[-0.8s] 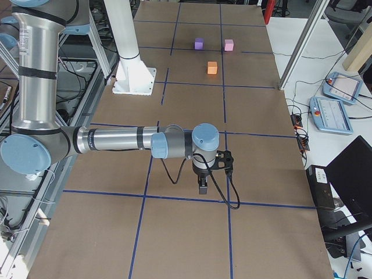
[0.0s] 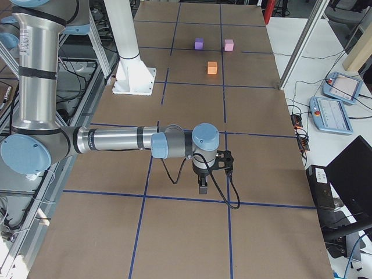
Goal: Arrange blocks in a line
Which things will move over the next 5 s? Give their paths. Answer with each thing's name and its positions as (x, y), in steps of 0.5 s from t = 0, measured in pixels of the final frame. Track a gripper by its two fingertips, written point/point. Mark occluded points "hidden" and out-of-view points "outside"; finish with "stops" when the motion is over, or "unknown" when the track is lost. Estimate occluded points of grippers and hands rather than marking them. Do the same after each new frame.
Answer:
orange block: (212, 68) (212, 68) (212, 68) (212, 68) (212, 68) (212, 68) (214, 62) (216, 55) (218, 47) (218, 43) (216, 44)
right gripper: outside outside (220, 52)/(219, 47) (218, 57)/(217, 52) (215, 63)/(214, 58) (212, 69)/(212, 64) (213, 65)/(213, 60) (215, 57)/(216, 52) (217, 49)/(218, 44) (217, 46)/(217, 41) (216, 45)/(216, 41)

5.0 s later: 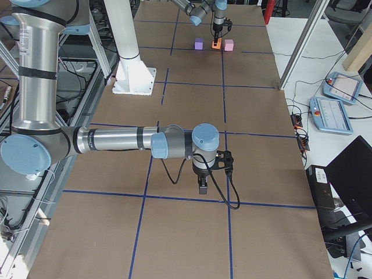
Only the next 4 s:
right gripper: (216, 46)/(216, 41) (219, 32)/(220, 28) (223, 18)/(224, 14) outside outside outside outside outside outside

